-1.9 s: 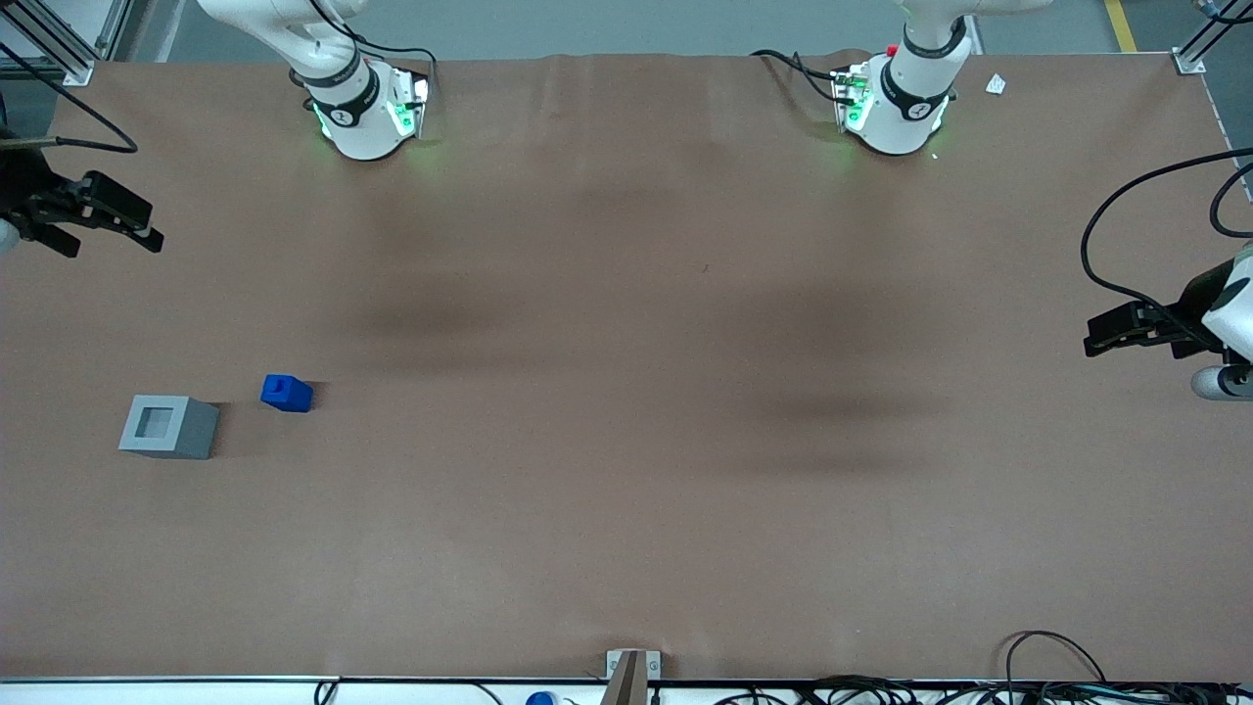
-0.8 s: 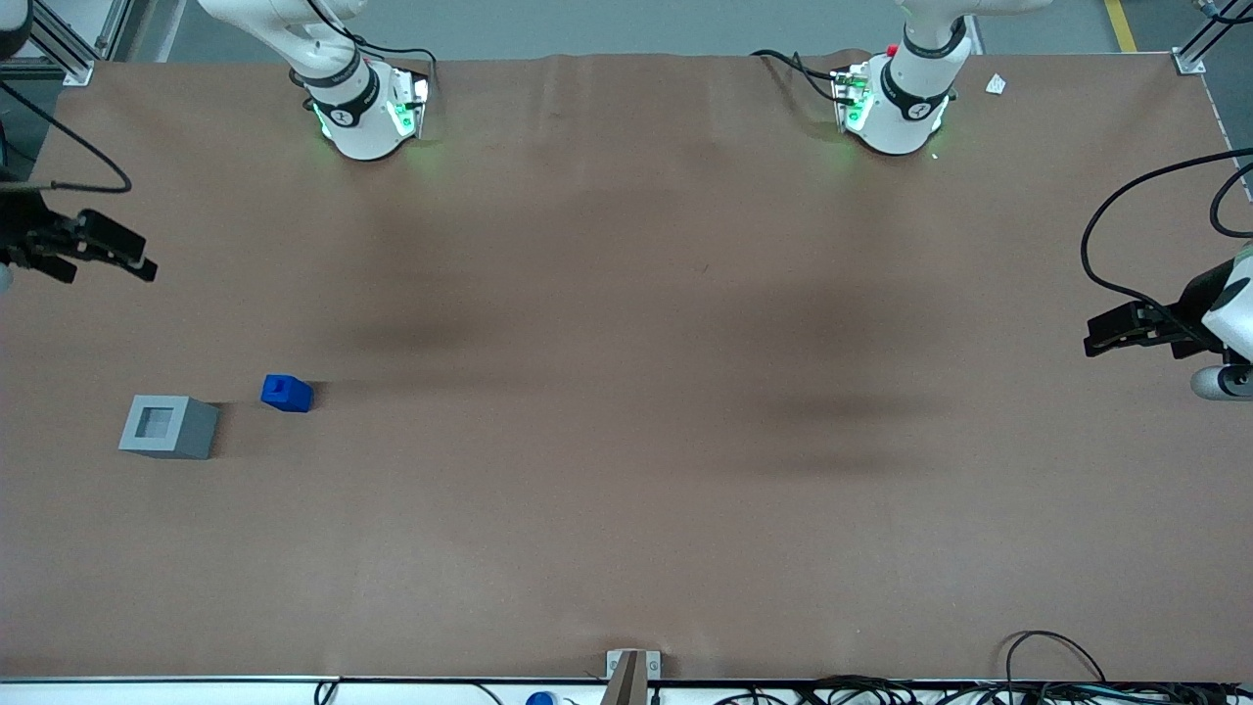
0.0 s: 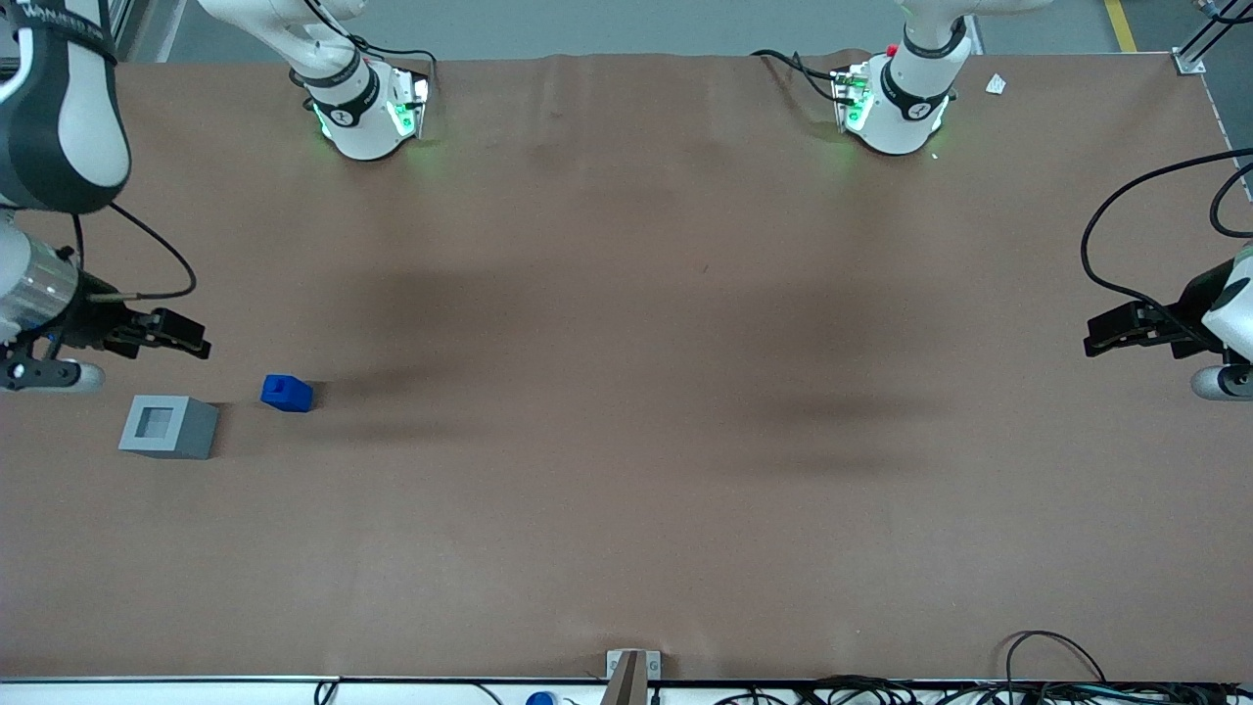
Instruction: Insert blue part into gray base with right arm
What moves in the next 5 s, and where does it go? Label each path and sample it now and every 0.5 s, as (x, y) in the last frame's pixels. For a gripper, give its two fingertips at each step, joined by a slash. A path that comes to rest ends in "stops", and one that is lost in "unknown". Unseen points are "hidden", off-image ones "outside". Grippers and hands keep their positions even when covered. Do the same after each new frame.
gripper: (142, 353)/(207, 353) (173, 375)/(235, 375) (193, 384)/(252, 385) (208, 390)/(265, 390) (217, 393)/(272, 394) (229, 391)/(282, 393) (246, 389)/(297, 391) (257, 389)/(305, 391) (263, 389)/(299, 391) (269, 390)/(295, 391) (252, 399)/(280, 401)

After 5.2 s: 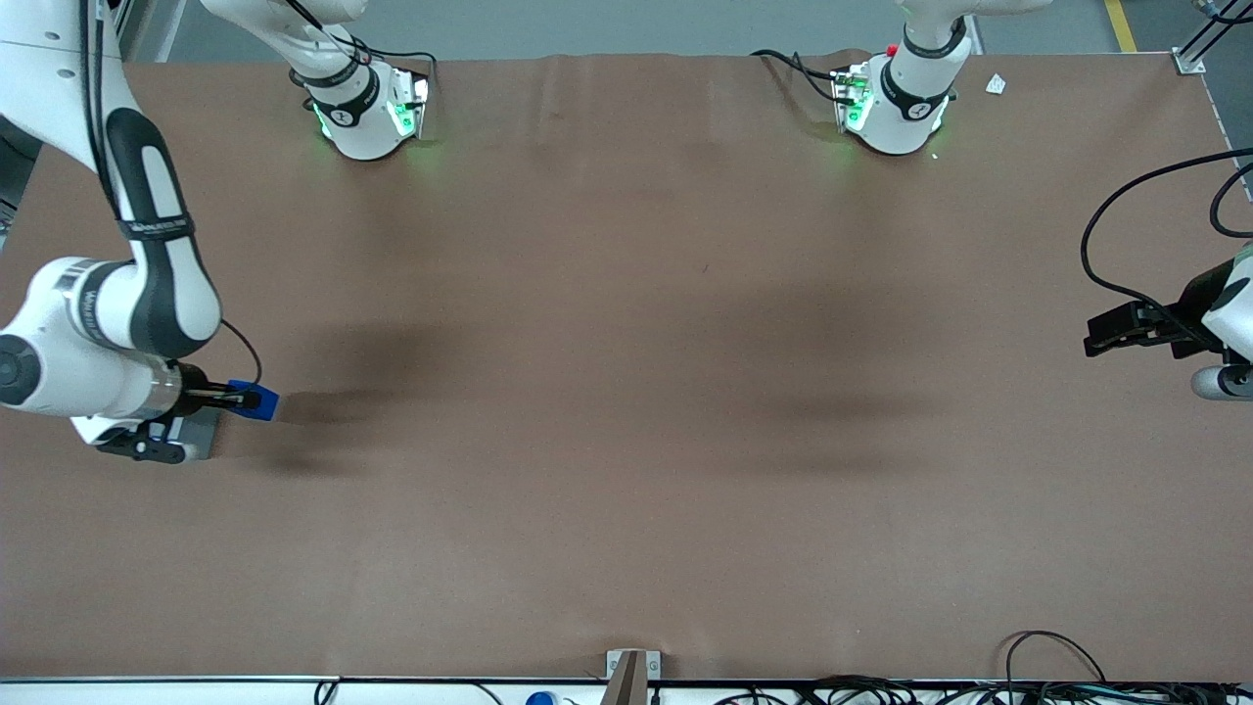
blue part: (251, 400) (212, 398) (183, 397) (162, 396) (150, 401) (144, 410) stops
gripper: (229, 395)/(257, 400) (187, 392)/(215, 399) (158, 390)/(186, 398) (130, 391)/(157, 398) (122, 397)/(149, 403) (115, 405)/(143, 408) stops

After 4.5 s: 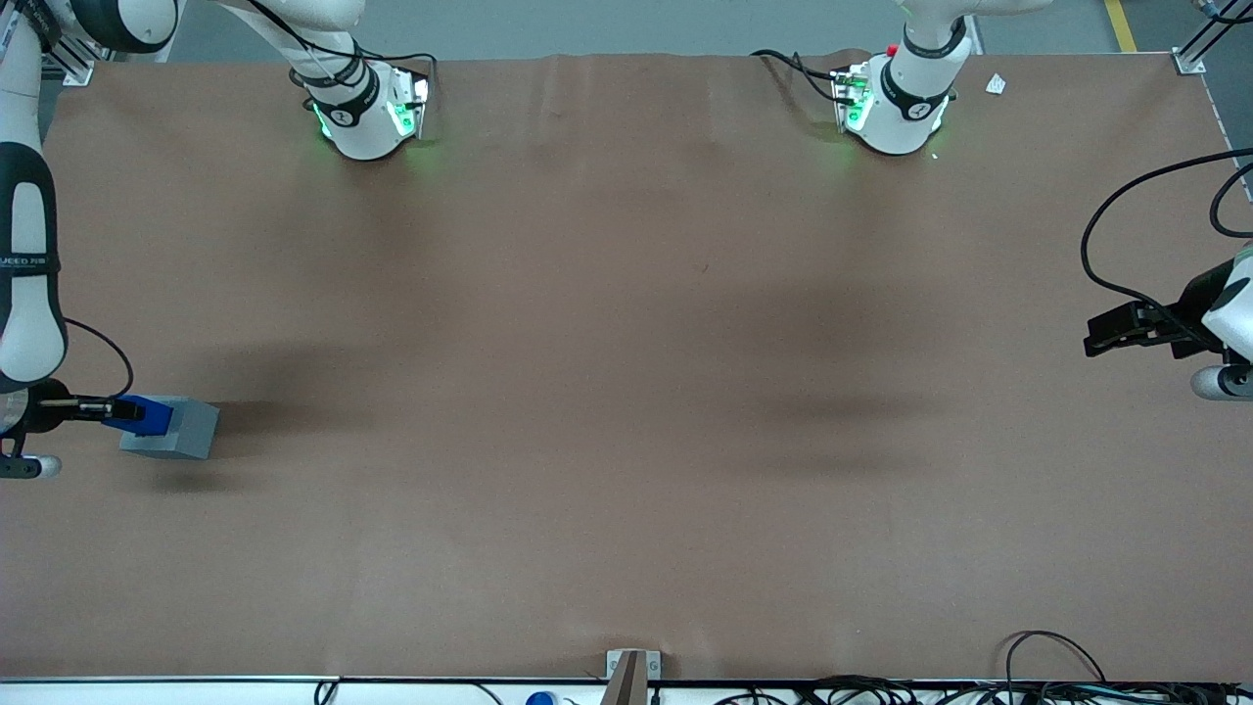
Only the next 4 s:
gripper: (112, 412)/(141, 413) (119, 414)/(147, 415) (117, 416)/(154, 417) (107, 427)/(160, 427) (45, 423)/(108, 421) (12, 366)/(90, 355) (31, 277)/(113, 268) (76, 210)/(155, 197) (91, 207)/(170, 197)

